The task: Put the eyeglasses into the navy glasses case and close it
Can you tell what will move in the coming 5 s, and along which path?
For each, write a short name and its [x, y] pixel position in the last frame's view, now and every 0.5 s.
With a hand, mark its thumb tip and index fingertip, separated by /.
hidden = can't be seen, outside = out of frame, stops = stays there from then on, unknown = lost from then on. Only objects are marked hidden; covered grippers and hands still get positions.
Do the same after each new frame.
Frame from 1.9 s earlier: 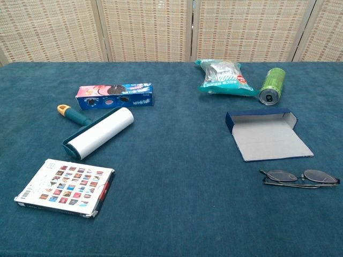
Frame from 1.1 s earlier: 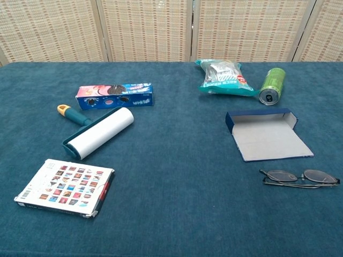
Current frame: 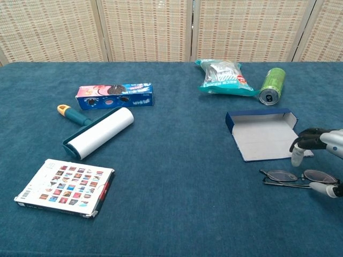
thin-framed eyeglasses: [300, 179] [300, 178] [301, 173] [297, 144] [280, 126] [268, 130] [266, 136] [266, 135] [262, 131] [260, 125] [260, 122]
five-fingered robot hand: [311, 185]/[295, 164] [303, 186]/[293, 171] [303, 175]/[300, 168] [300, 143]/[299, 139] [284, 124]/[283, 120] [272, 121]/[263, 103] [271, 124]/[253, 84] [271, 137]/[249, 92] [259, 131]/[241, 88] [254, 124]/[240, 84] [257, 122]/[242, 81]

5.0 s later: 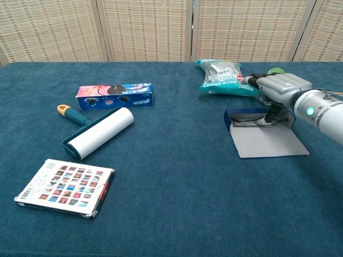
thin-framed eyeglasses: [260, 122] [260, 122] [260, 122] [260, 122] [260, 122] [257, 120] [247, 114] [246, 113] [246, 113] [247, 117] [268, 138]
navy glasses case: [264, 132] [264, 132] [264, 132] [264, 132] [264, 132] [261, 131] [250, 118] [249, 116] [249, 116] [250, 119] [273, 140]
five-fingered robot hand: [257, 122]/[242, 81] [263, 122]/[247, 80] [296, 140]/[274, 91] [299, 154]/[276, 104] [297, 158]/[274, 109] [292, 156]/[269, 106] [280, 136]/[260, 92] [257, 130]/[249, 115] [252, 128]/[252, 121] [254, 130]/[254, 123] [289, 152]/[290, 145]

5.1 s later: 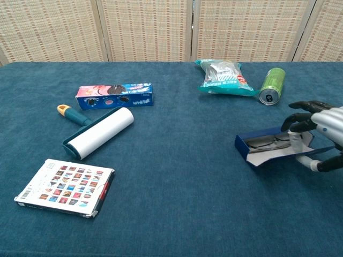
thin-framed eyeglasses: [273, 143] [287, 143] [283, 131] hidden hidden hidden hidden hidden hidden hidden hidden
navy glasses case: [279, 146] [289, 142] [288, 130] [286, 115] [284, 113] [285, 113] [286, 112] [286, 112] [286, 112] [286, 112] [282, 114]
five-fingered robot hand: [298, 157]/[299, 150] [304, 150]/[304, 144] [296, 130]/[298, 123] [288, 117]/[289, 110] [285, 102]/[273, 84] [285, 102]/[271, 75] [285, 98]/[271, 65] [289, 111]/[272, 75] [293, 122]/[274, 91] [288, 123]/[271, 98] [281, 124]/[267, 101]

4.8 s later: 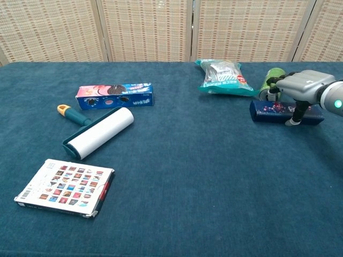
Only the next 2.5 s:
navy glasses case: [287, 112] [274, 115] [248, 122] [233, 126] stops
five-fingered robot hand: [287, 124]/[272, 101] [273, 125]/[260, 102] [261, 124]/[238, 87] [254, 123]/[225, 77] outside outside

